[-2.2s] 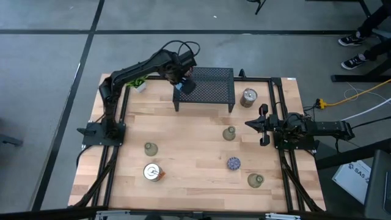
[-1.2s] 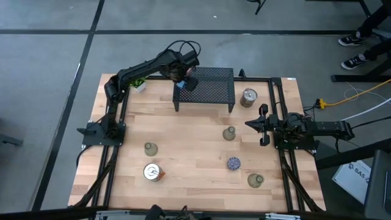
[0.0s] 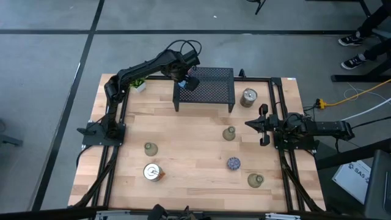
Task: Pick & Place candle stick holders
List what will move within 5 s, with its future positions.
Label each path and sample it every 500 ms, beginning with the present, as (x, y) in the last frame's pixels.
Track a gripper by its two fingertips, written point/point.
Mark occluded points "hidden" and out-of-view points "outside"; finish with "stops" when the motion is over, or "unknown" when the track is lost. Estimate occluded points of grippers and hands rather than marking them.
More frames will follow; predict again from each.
robot's left gripper: (179, 79)/(188, 85) (178, 78)/(189, 85) (180, 77)/(190, 84) (180, 78)/(189, 87) (183, 88)/(190, 99) (185, 98)/(190, 109) (177, 116)/(179, 129) (167, 135)/(167, 150) (165, 140)/(164, 156) stops

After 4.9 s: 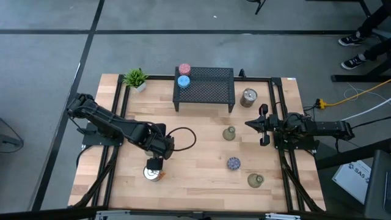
robot's left gripper: (166, 142)/(164, 158) (166, 141)/(164, 158) (164, 137)/(162, 153) (163, 130)/(161, 146) (162, 120)/(161, 137) (162, 111)/(163, 127) (161, 112)/(162, 128) (161, 113)/(161, 129) (161, 113)/(162, 129) (160, 119)/(161, 135) (160, 126)/(158, 142)

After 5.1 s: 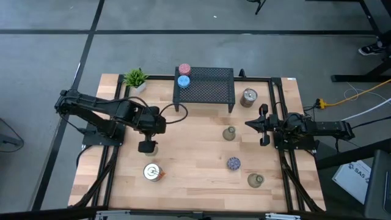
robot's left gripper: (160, 127)/(158, 143) (159, 137)/(154, 153) (161, 142)/(154, 158) (161, 142)/(154, 159) (155, 142)/(150, 158) (149, 140)/(145, 156) (149, 139)/(146, 155) (150, 138)/(149, 153) (152, 139)/(151, 152) (151, 141)/(151, 150) (151, 142)/(151, 149)

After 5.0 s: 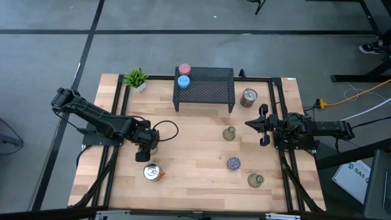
green glass candlestick holder: (151, 149) (153, 147) (161, 143) (169, 129) (180, 110) (189, 98) (194, 94) (199, 89) stops
robot's left gripper: (151, 142)/(151, 149) (153, 143)/(153, 150) (160, 135)/(161, 141) (164, 120)/(166, 126) (176, 104)/(178, 110) (189, 86)/(191, 92) (195, 81)/(198, 87) stops

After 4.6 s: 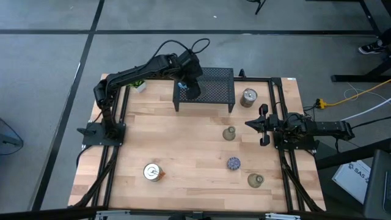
green glass candlestick holder: (199, 90) (198, 89) (194, 91) (191, 93) (191, 93) (192, 92) (201, 88) stops
robot's left gripper: (198, 82)/(200, 88) (197, 80)/(200, 88) (194, 78)/(196, 84) (185, 89)/(186, 91) (182, 93)/(182, 93) (188, 89)/(188, 89) (195, 84)/(195, 84) (191, 91)/(191, 91) (183, 109)/(183, 109) (174, 129)/(174, 129) (160, 152)/(160, 152)

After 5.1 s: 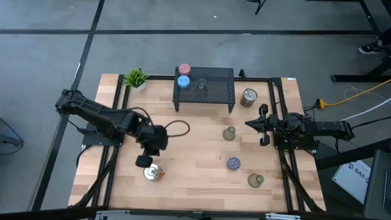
robot's left gripper: (160, 156)/(159, 156) (158, 159)/(155, 166) (157, 159)/(154, 172) (157, 160)/(152, 177) (157, 158)/(153, 176) (156, 161)/(150, 179) (155, 163)/(146, 181) (154, 159)/(146, 177) stops

